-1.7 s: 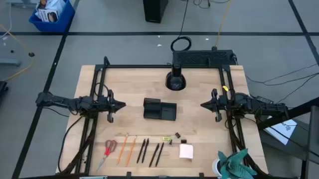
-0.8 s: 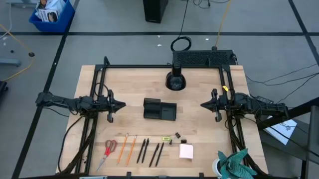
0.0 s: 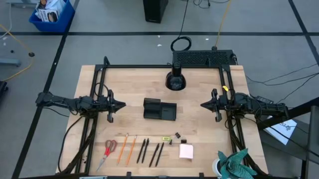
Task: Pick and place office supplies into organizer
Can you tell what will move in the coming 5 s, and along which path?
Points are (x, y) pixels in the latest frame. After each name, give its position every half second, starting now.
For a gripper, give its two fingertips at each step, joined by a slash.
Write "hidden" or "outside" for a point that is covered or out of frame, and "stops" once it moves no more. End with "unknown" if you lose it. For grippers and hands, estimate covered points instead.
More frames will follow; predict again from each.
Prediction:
robot's right gripper: (202, 104)/(202, 104) (202, 104)/(202, 104) (202, 104)/(202, 104) (202, 104)/(202, 104) (202, 104)/(202, 104) (202, 104)/(202, 104) (201, 102)/(201, 102) (201, 104)/(201, 104) (198, 114)/(197, 112) (182, 121)/(182, 117) (181, 132)/(181, 126)

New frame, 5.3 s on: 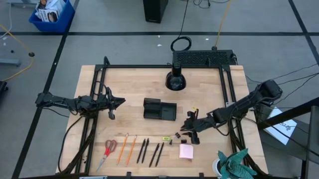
robot's right gripper: (182, 135)/(181, 129) (184, 140)/(184, 134) (184, 139)/(183, 133) (182, 142)/(181, 135) (183, 142)/(183, 136) (184, 140)/(183, 136) (184, 140)/(183, 136) (183, 139)/(183, 138) (181, 142)/(181, 142) (167, 133)/(167, 133) (154, 118)/(154, 118)

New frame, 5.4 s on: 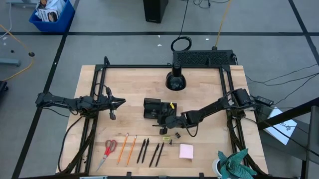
black binder clip: (178, 135) (178, 135) (178, 135) (178, 135) hidden (178, 135) (178, 135) (178, 135) (177, 135) (170, 124) (164, 125)
robot's right gripper: (154, 115)/(154, 115) (154, 114)/(154, 114) (155, 116)/(155, 115) (155, 117)/(156, 114) (171, 130)/(172, 125) (174, 137)/(175, 132) (175, 139)/(176, 134) (175, 137)/(176, 133) (175, 135)/(175, 135) (169, 121)/(169, 121) (163, 124)/(163, 124)

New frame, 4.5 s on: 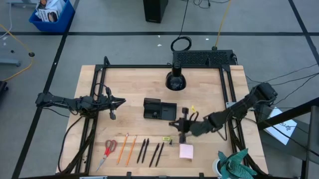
black binder clip: (170, 124) (164, 125) (157, 125) hidden hidden hidden hidden hidden (153, 115) stops
robot's right gripper: (169, 121)/(169, 121) (163, 124)/(163, 124) (156, 125)/(156, 125) (147, 117)/(147, 117) (148, 112)/(148, 112) (149, 111)/(149, 111) (150, 112)/(150, 111) (149, 114)/(149, 111) (158, 127)/(158, 123) (170, 132)/(170, 128) (169, 133)/(169, 130)

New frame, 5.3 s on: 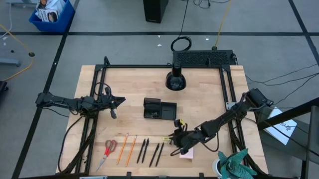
black binder clip: (170, 142) (170, 142) (170, 142) (170, 142) (170, 142) (171, 142) (171, 142) hidden (168, 137) (155, 130) (149, 121)
robot's right gripper: (169, 137)/(169, 136) (170, 141)/(170, 141) (169, 147)/(169, 147) (173, 146)/(173, 145) (172, 149)/(174, 143) (171, 146)/(173, 141) (173, 140)/(174, 137) (174, 139)/(174, 139) (170, 137)/(170, 137) (157, 127)/(157, 127) (150, 118)/(150, 118)

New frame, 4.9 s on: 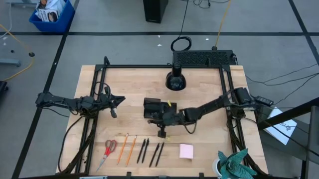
black binder clip: (149, 121) hidden hidden hidden (148, 110) stops
robot's left gripper: (125, 97)/(126, 98) (125, 96)/(125, 98) (125, 96)/(125, 98) (125, 96)/(125, 98) (125, 97)/(126, 98) (125, 97)/(126, 98) (125, 97)/(126, 98) (125, 97)/(126, 98) (125, 97)/(126, 98) (127, 101)/(127, 103) (128, 103)/(128, 104)
robot's right gripper: (151, 120)/(151, 120) (152, 112)/(152, 112) (152, 112)/(152, 111) (151, 112)/(152, 109) (157, 106)/(158, 104) (172, 97)/(172, 97) (174, 96)/(174, 96) (172, 100)/(172, 100) (173, 101)/(173, 101) (171, 104)/(171, 103) (171, 123)/(172, 120)

